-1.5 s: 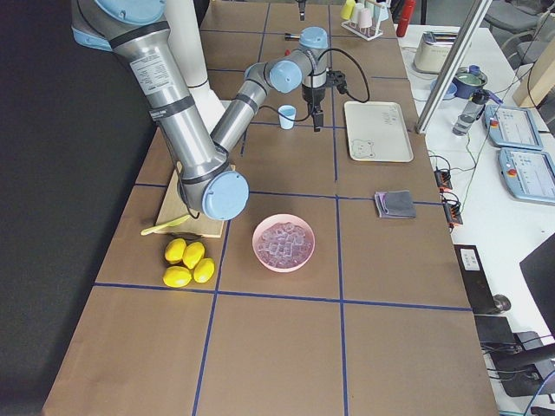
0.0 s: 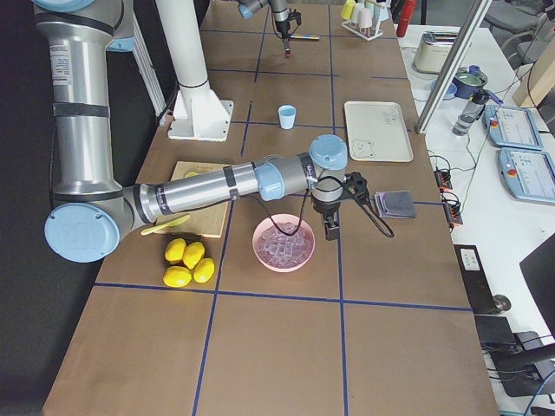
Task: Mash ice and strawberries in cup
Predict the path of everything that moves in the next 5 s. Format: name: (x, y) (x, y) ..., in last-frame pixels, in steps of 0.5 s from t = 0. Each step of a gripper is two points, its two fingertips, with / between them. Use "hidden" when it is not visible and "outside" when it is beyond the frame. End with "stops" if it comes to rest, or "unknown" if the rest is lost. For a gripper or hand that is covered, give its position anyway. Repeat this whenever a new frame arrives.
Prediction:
red strawberry: (287, 55) (287, 55) (287, 55) (286, 53) (285, 52) (289, 62) (292, 71) (293, 83) (293, 96) (293, 105) hidden
robot's left gripper: (287, 46)/(288, 54) (288, 49)/(289, 57) (288, 50)/(289, 57) (289, 53)/(289, 57) (287, 51)/(287, 54) (285, 48)/(286, 51) (294, 61)/(295, 64) (293, 89)/(295, 92) (295, 104)/(297, 107) (293, 106)/(294, 109) (289, 107)/(291, 110)
robot's right gripper: (320, 212)/(329, 238) (321, 216)/(329, 241) (321, 216)/(330, 241) (322, 215)/(330, 240) (322, 214)/(330, 240) (321, 216)/(329, 242) (315, 227)/(321, 255) (310, 233)/(315, 261) stops

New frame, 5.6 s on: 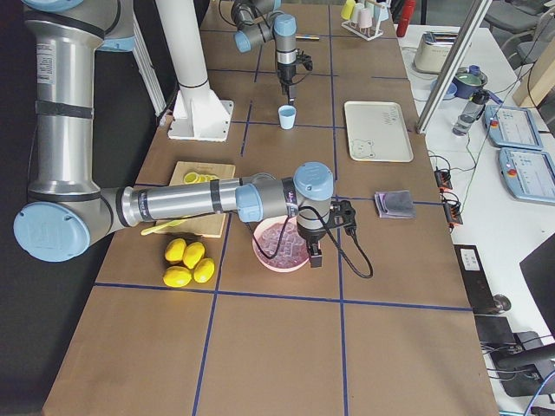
robot's left gripper: (285, 96)/(290, 106) (285, 71)/(287, 82) (295, 49)/(296, 59) (302, 28)/(301, 39) (309, 27)/(307, 37) (313, 23)/(311, 31) (313, 26)/(311, 34) (313, 28)/(312, 36) (312, 30)/(312, 38) stops
robot's right gripper: (309, 235)/(314, 263) (306, 245)/(311, 274) (305, 252)/(310, 282) (305, 252)/(310, 282) (307, 253)/(312, 283) (307, 254)/(313, 284) stops

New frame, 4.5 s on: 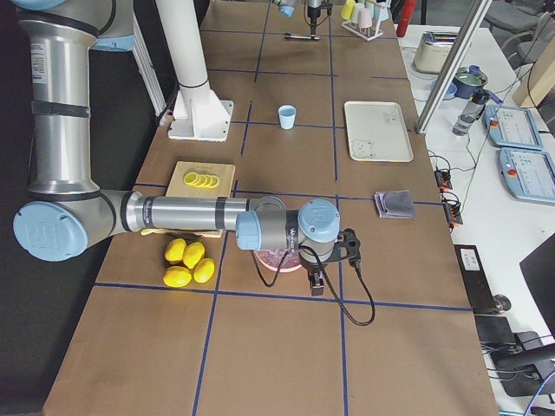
steel muddler with black tip: (303, 37) (303, 37) (303, 37) (303, 37) (303, 37) (307, 35) (317, 28) (329, 24) (326, 36) (323, 49) (315, 59)
robot's left gripper: (312, 32)/(311, 40) (312, 33)/(311, 41) (312, 34)/(311, 41) (312, 36)/(311, 41) (312, 37)/(312, 39) (318, 35)/(317, 37) (332, 26)/(330, 28) (344, 16)/(341, 18) (345, 15)/(342, 16) (335, 33)/(331, 32) (332, 50)/(328, 50)
robot's right gripper: (309, 257)/(314, 287) (310, 257)/(315, 287) (310, 257)/(315, 287) (310, 256)/(315, 287) (310, 256)/(315, 286) (314, 252)/(319, 282) (317, 247)/(324, 276) (314, 249)/(321, 279) stops

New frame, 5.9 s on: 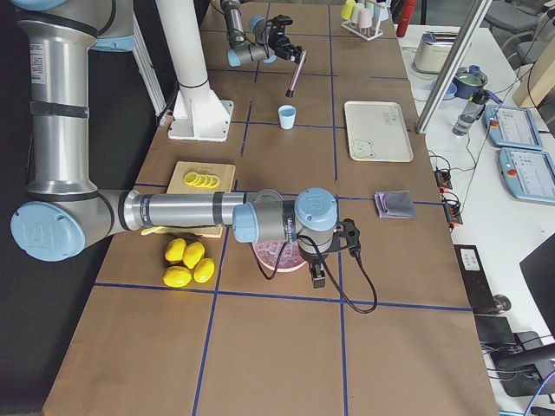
steel muddler with black tip: (297, 74) (294, 79) (291, 84) (290, 87) (291, 88) (292, 89) (293, 92) (294, 95) (294, 97) (294, 98) (297, 93)
robot's left gripper: (302, 63)/(297, 64) (299, 68)/(294, 70) (298, 73)/(293, 74) (298, 77)/(293, 79) (299, 77)/(294, 79) (301, 78)/(296, 79) (303, 82)/(298, 83) (302, 83)/(297, 85) (303, 86)/(298, 88) (303, 87)/(299, 89) (305, 80)/(301, 82)

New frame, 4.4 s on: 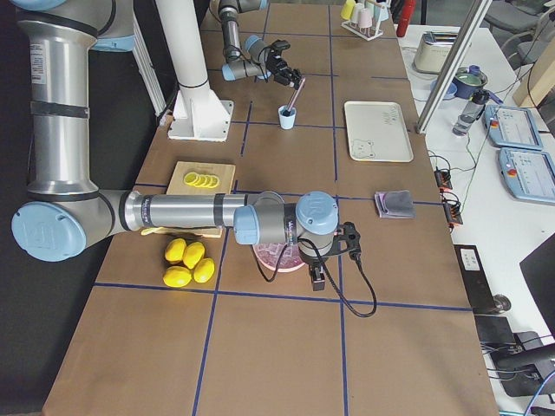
steel muddler with black tip: (294, 99) (296, 96) (302, 81) (310, 64) (324, 52) (326, 40) (316, 33) (307, 33) (303, 34) stops
robot's left gripper: (303, 87)/(299, 89) (304, 84)/(299, 85) (313, 65)/(308, 66) (330, 50)/(326, 50) (346, 43)/(344, 43) (339, 37)/(340, 37) (327, 33)/(328, 34) (316, 34)/(316, 36) (311, 35)/(311, 36) stops

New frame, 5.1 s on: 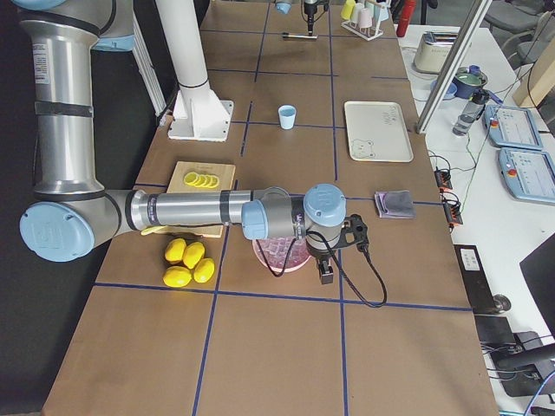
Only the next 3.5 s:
robot's left gripper: (310, 34)/(309, 37) (310, 31)/(310, 37) (312, 23)/(311, 30) outside/(315, 5) outside stops

